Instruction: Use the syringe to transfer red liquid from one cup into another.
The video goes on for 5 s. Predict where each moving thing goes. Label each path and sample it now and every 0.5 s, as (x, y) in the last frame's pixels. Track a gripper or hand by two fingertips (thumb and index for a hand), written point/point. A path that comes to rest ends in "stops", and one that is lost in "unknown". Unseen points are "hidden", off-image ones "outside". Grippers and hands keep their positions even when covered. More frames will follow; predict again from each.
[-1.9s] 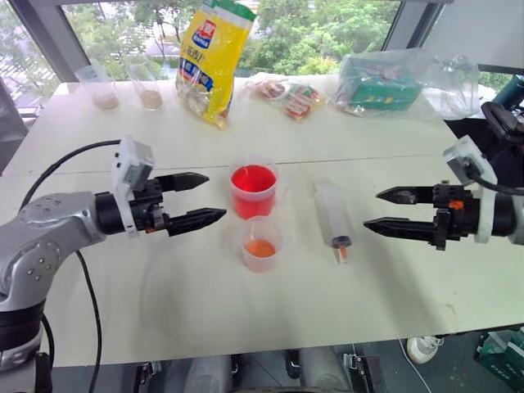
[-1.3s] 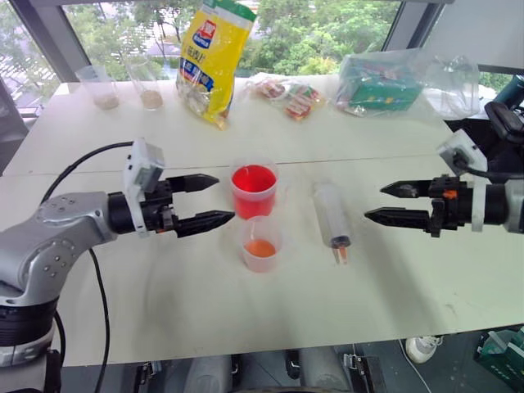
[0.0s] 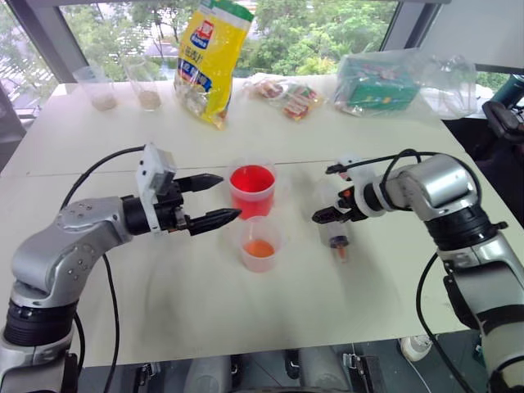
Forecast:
clear plastic syringe: (332, 216) (337, 215) (305, 101) (246, 125) (244, 147) (244, 150) (246, 151) (248, 155) (249, 155) (250, 150) (250, 142)
left gripper: (224, 179)/(242, 211) (219, 178)/(239, 209) (201, 131)/(220, 160) (215, 108)/(231, 142) (246, 115)/(259, 150) (234, 115)/(247, 150) (240, 117)/(253, 145) (247, 119)/(255, 130) (252, 117)/(256, 121) (253, 108)/(258, 112) (247, 104)/(254, 113)
right gripper: (318, 215)/(312, 219) (324, 212)/(318, 216) (305, 88)/(285, 108) (248, 114)/(228, 130) (247, 133)/(229, 154) (247, 136)/(230, 155) (248, 137)/(231, 156) (250, 141)/(232, 159) (251, 141)/(233, 158) (252, 139)/(234, 155) (252, 133)/(235, 148)
human hand on the left: outside (522, 147)/(517, 153) (493, 120)/(483, 127) (499, 124)/(490, 132) (496, 123)/(487, 131) (494, 121)/(485, 130) (497, 128)/(487, 137) (499, 155)/(488, 164) outside outside outside

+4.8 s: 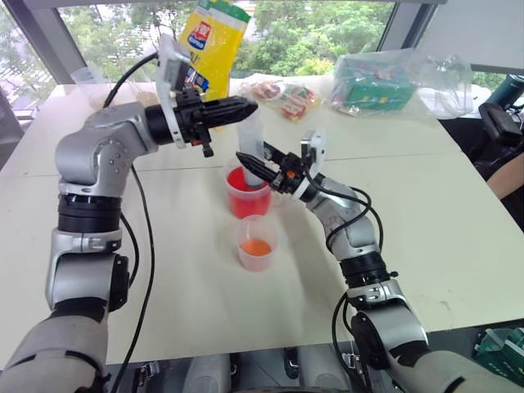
clear plastic syringe: (251, 147) (249, 135) (248, 123) (248, 133) (249, 154) (250, 176) (252, 182) (253, 180) (255, 182) (255, 187) (254, 191)
left gripper: (254, 102)/(258, 106) (238, 109)/(247, 124) (222, 116)/(237, 142) (214, 110)/(230, 139) (217, 106)/(231, 134) (220, 102)/(232, 129) (221, 107)/(233, 137) (235, 104)/(246, 135) (253, 118)/(261, 129) (257, 128)/(263, 134) (256, 135)/(262, 141)
right gripper: (253, 137)/(236, 152) (252, 126)/(233, 143) (250, 116)/(231, 133) (250, 124)/(231, 142) (251, 146)/(232, 166) (252, 168)/(233, 189) (254, 172)/(236, 193) (255, 171)/(237, 191) (257, 172)/(239, 191) (257, 174)/(239, 194) (256, 176)/(238, 196)

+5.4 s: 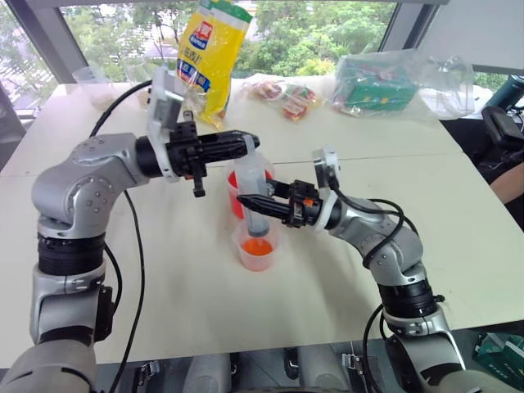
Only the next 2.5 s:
clear plastic syringe: (253, 192) (260, 167) (269, 136) (297, 128) (311, 174) (322, 202)
left gripper: (255, 137)/(260, 142) (234, 133)/(242, 147) (210, 129)/(222, 153) (209, 138)/(222, 165) (215, 148)/(228, 178) (219, 156)/(232, 187)
right gripper: (255, 177)/(237, 197) (262, 154)/(243, 171) (270, 125)/(251, 138) (296, 118)/(279, 125) (308, 164)/(298, 169) (317, 188)/(311, 191)

